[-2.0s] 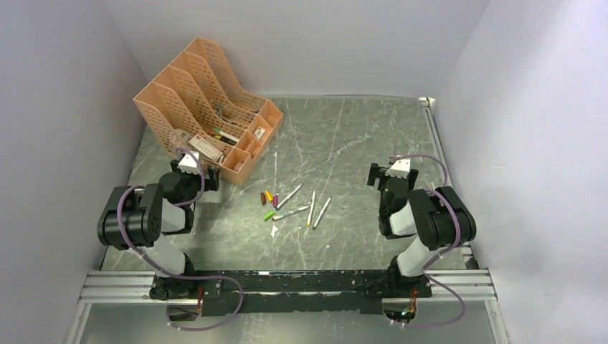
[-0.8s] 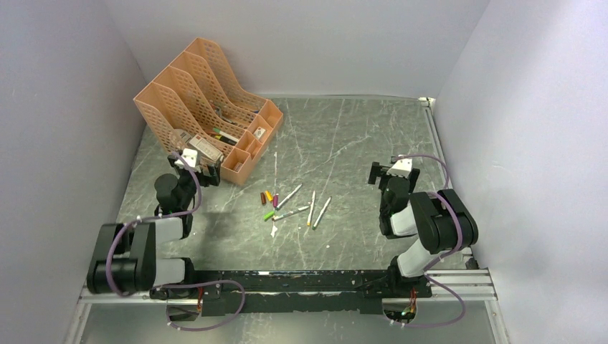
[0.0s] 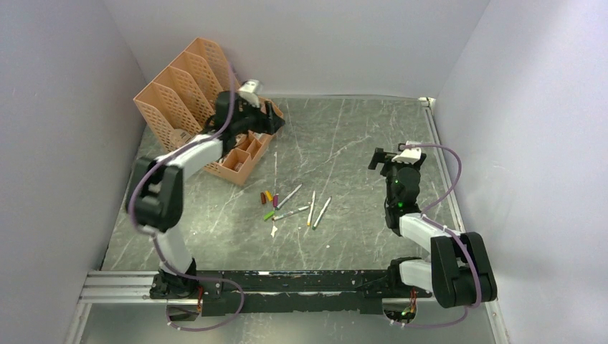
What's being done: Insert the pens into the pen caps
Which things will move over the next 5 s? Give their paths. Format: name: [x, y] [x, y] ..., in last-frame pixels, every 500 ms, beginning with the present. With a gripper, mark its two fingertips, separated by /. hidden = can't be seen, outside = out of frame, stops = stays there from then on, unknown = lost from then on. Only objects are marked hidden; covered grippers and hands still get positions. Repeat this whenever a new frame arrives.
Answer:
orange mesh desk organizer: [206, 112] [206, 112] [206, 112] [200, 110] [194, 108] [188, 107] stops
robot's left gripper: [270, 118]/[285, 123] [312, 135]/[312, 135] [298, 130]/[298, 130] [279, 127]/[279, 127] [265, 120]/[265, 120] [264, 108]/[284, 113] [278, 99]/[299, 109] [266, 112]/[278, 116] [248, 144]/[261, 146] [246, 145]/[259, 146] [257, 164]/[269, 168]
robot's right gripper: [377, 148]/[405, 152] [374, 153]/[402, 156] [373, 156]/[401, 159] [371, 158]/[398, 161] [369, 159]/[396, 161] [364, 157]/[391, 157] [353, 148]/[377, 147] [356, 132]/[360, 133] [325, 165]/[344, 167] [340, 173]/[367, 180] [334, 183]/[348, 184]

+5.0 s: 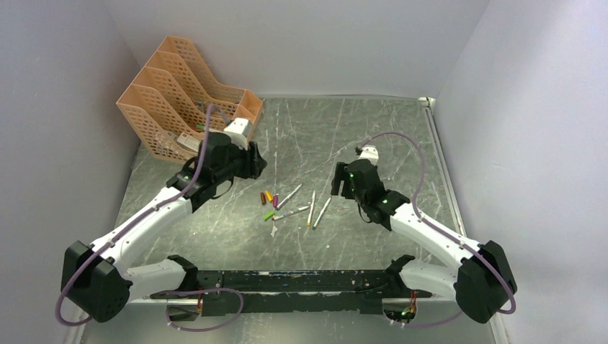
white pen with green tip: [322, 213] [322, 213] [322, 213] [320, 212] [316, 184] [308, 172] [306, 170] [306, 172] [306, 174] [305, 175] [302, 176]
robot's left gripper: [253, 159]/[266, 162] [262, 177]/[275, 182] [258, 176]/[269, 179] [258, 177]/[268, 180] [287, 180]/[300, 189] [299, 179]/[307, 189] [307, 183]/[307, 183] [304, 186]/[304, 186] [302, 182]/[307, 190] [307, 175]/[312, 184] [310, 182]/[310, 184]
robot's right gripper: [333, 181]/[353, 183] [323, 195]/[342, 196] [319, 203]/[331, 206] [323, 204]/[324, 205] [317, 179]/[318, 179] [309, 163]/[310, 163] [305, 162]/[308, 161] [306, 157]/[311, 156] [305, 160]/[306, 160] stops

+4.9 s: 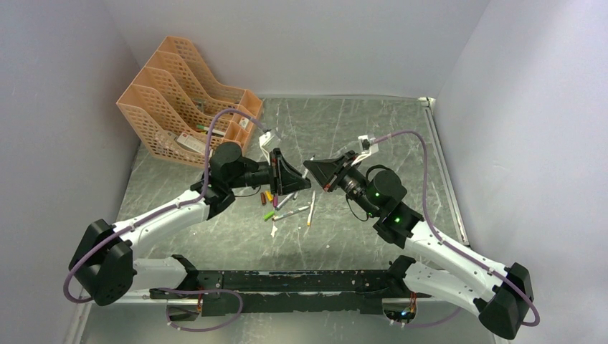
white pen with green tip: [303, 178] [290, 164] [244, 152] [240, 150] [240, 151] stops
robot's left gripper: [310, 181]/[311, 184] [297, 169]/[297, 169] [251, 151]/[252, 151] [243, 153]/[243, 153] [243, 154]/[244, 154] [244, 155]/[244, 155] stops
robot's right gripper: [306, 161]/[307, 161] [314, 162]/[329, 163] [281, 193]/[290, 192] [272, 209]/[277, 207] [264, 208]/[280, 200] [266, 220]/[284, 207] [268, 216]/[287, 203] [264, 213]/[282, 200] [264, 208]/[282, 196] [258, 214]/[273, 201] [259, 214]/[269, 204]

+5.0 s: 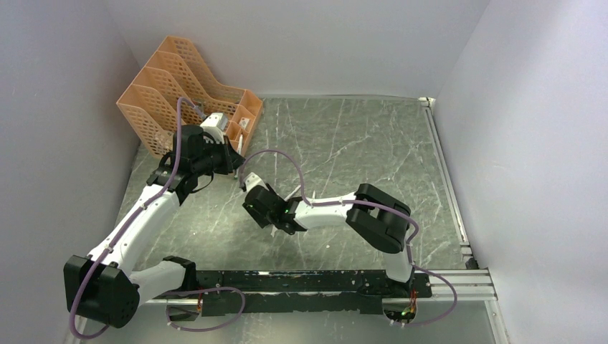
white pen with green tip: [239, 156] [238, 156] [238, 158] [253, 164] [270, 159] [277, 163] [282, 164] [283, 163] [284, 160] [285, 153] [284, 152]
green pen cap: hidden hidden [257, 202] [283, 168] [291, 137] [288, 125] [284, 124] [283, 130] [285, 133] stops
robot's left gripper: [242, 159]/[242, 159] [242, 159]/[242, 159] [242, 160]/[242, 160] [260, 166]/[261, 166] [278, 161]/[278, 161] [286, 167]/[286, 167] [291, 167]/[291, 167] [292, 166]/[292, 166] [293, 162]/[293, 162] [293, 156]/[293, 156] [290, 153]/[290, 153]
robot's right gripper: [258, 214]/[269, 204] [260, 211]/[270, 202] [264, 209]/[266, 207] [284, 167]/[287, 166] [292, 135]/[293, 135] [287, 121]/[288, 121] [283, 123]/[284, 122] [283, 129]/[283, 129] [284, 134]/[285, 133] [288, 133]/[289, 132] [288, 141]/[292, 133]

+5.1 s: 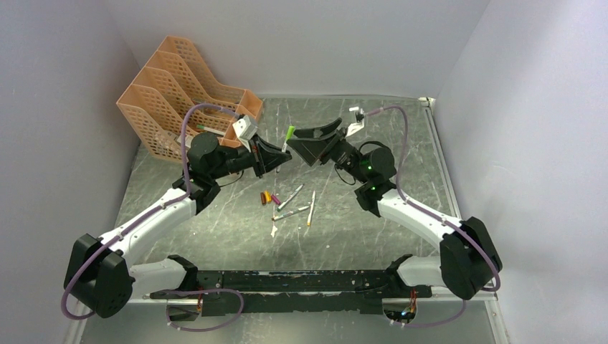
white pen with green tip: [284, 152] [283, 156] [284, 157] [290, 159] [293, 164] [295, 164] [293, 160] [284, 150] [278, 152] [275, 160] [276, 161]
green pen cap: [290, 133] [289, 141] [290, 142] [295, 143] [297, 147] hidden hidden [288, 132] hidden hidden [283, 149]
robot's left gripper: [290, 154]/[290, 154] [290, 157]/[290, 157] [291, 157]/[291, 158] [295, 157]/[295, 158] [300, 162]/[300, 162] [299, 161]/[300, 162] [303, 163]/[303, 163] [286, 149]/[286, 149] [279, 154]/[279, 154] [271, 161]/[277, 162] [272, 149]/[283, 152]
robot's right gripper: [288, 139]/[295, 131] [285, 131]/[293, 125] [286, 130]/[288, 129] [289, 133]/[290, 132] [291, 139]/[293, 138] [292, 139]/[294, 138] [297, 140]/[300, 138] [308, 150]/[314, 148] [311, 166]/[317, 165] [308, 177]/[315, 176] [306, 195]/[321, 195]

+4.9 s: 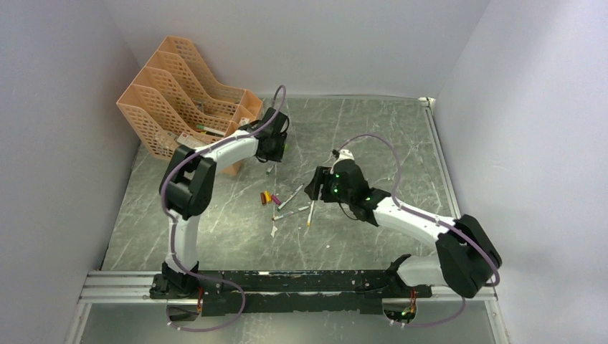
white pen with yellow tip: [312, 209] [312, 209] [312, 208] [316, 185] [324, 169] [321, 167] [323, 169] stops
robot's left gripper: [269, 157]/[279, 160] [261, 149]/[273, 151] [255, 151]/[267, 152] [285, 154]/[293, 156] [313, 158]/[314, 166] [323, 166]/[319, 173] [326, 167]/[326, 167] [331, 172]/[331, 172] [330, 165]/[329, 172] [335, 172]/[334, 176] [336, 175]/[336, 176]
robot's right gripper: [306, 189]/[320, 189] [306, 199]/[318, 199] [311, 198]/[313, 198] [316, 177]/[318, 177] [326, 156]/[327, 156] [322, 153]/[323, 153] [319, 149]/[321, 148] stops

